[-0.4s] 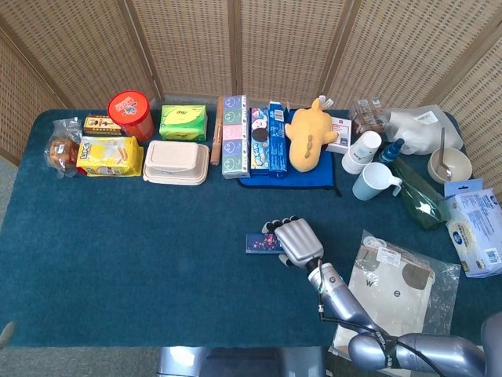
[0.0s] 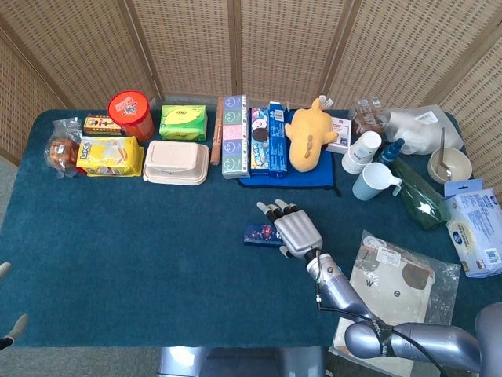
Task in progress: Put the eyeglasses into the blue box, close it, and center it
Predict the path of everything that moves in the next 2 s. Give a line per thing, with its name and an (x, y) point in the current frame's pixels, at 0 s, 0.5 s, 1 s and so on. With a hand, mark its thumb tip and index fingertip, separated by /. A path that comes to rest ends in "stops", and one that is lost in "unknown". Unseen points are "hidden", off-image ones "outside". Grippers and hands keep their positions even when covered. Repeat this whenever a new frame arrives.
left robot hand: (26, 316)/(9, 265) (36, 298)/(26, 247) (45, 281)/(35, 231) (55, 286)/(47, 235) (40, 294)/(28, 242)
right robot hand: (282, 248)/(259, 204) (309, 244)/(290, 201) (382, 260)/(370, 218) (408, 279)/(404, 241) (402, 280)/(396, 244)

